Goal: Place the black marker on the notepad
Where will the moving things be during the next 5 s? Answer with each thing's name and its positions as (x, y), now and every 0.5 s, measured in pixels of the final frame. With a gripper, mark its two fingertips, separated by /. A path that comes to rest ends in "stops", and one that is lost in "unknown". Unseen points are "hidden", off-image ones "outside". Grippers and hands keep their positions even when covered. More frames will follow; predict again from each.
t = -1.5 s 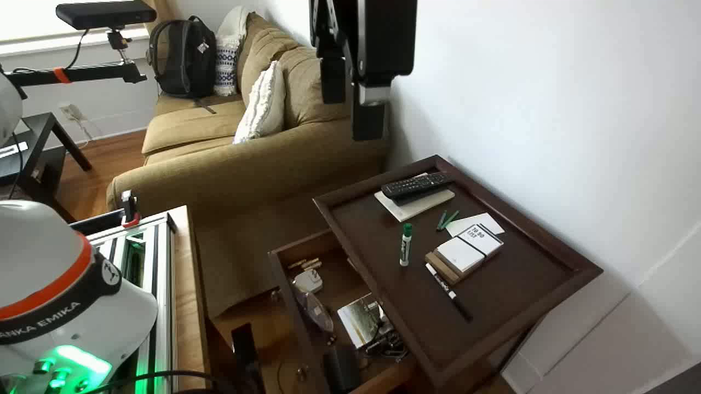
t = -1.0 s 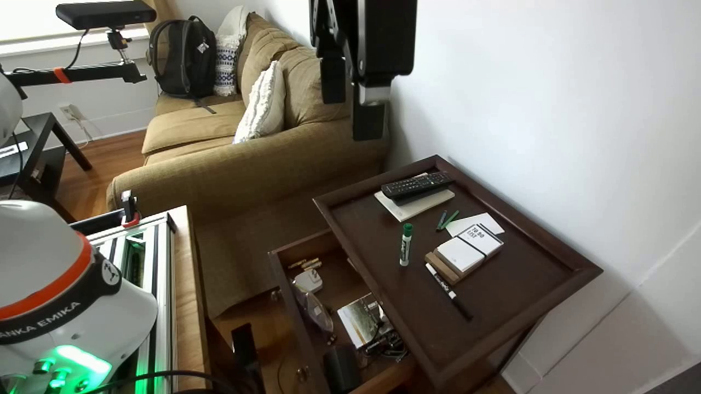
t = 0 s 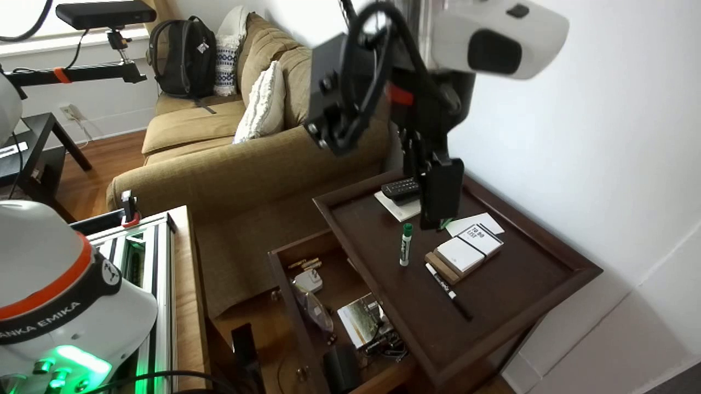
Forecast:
black marker: (449, 291) (449, 291) (449, 291) (449, 291) (449, 291) (449, 291) (449, 291) (449, 292) (442, 297) (449, 299) (460, 282)
gripper: (429, 226)/(411, 177) (431, 259)/(426, 213) (432, 265)/(428, 221) (436, 299)/(444, 252) (445, 324)/(462, 281) (443, 327)/(461, 289) (443, 327)/(461, 292) (451, 321)/(461, 302) (460, 315)/(463, 310) (468, 322)/(471, 317) (477, 299)/(480, 295)

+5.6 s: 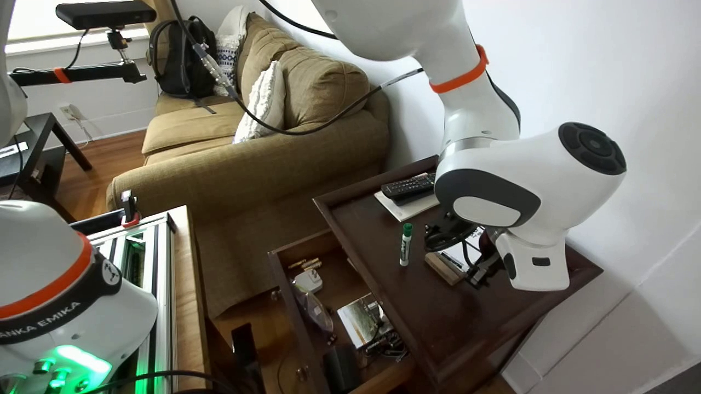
gripper: (474, 281)/(477, 277) (470, 281)/(474, 277) (470, 280)/(474, 277) (469, 280)/(473, 277) (468, 281)/(472, 277) (461, 285)/(465, 281) (461, 287)/(466, 284) (462, 288)/(466, 285) (460, 286)/(464, 284) (455, 289)/(472, 279) (461, 291)/(492, 269)

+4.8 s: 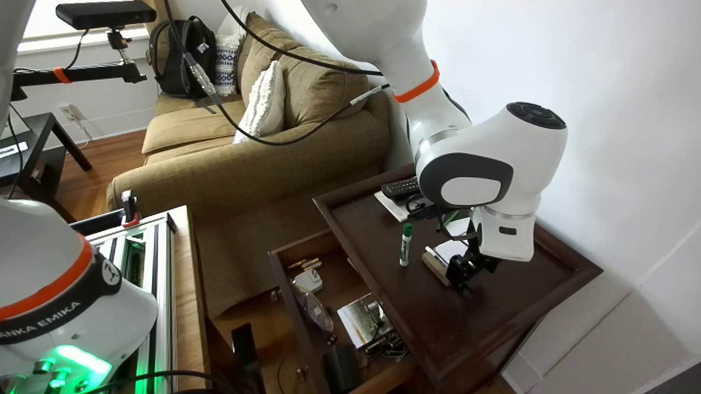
gripper: (459, 289)/(486, 272) (463, 296)/(485, 278) (468, 295)/(472, 290) (469, 292)/(470, 292) (462, 299)/(474, 284) (462, 299)/(472, 284) stops

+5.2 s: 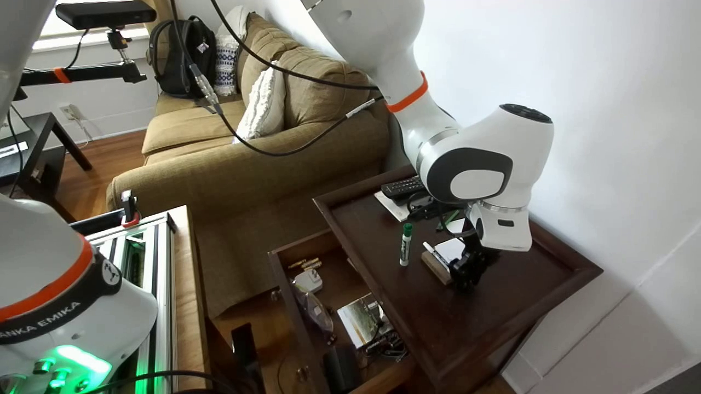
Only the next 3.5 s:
gripper: (462, 291)/(471, 284) (458, 289)/(478, 273) (462, 290)/(487, 268) (475, 276)/(487, 245) (479, 259)/(473, 224) (464, 241)/(446, 207) (472, 240)/(448, 206) (474, 238)/(447, 206)

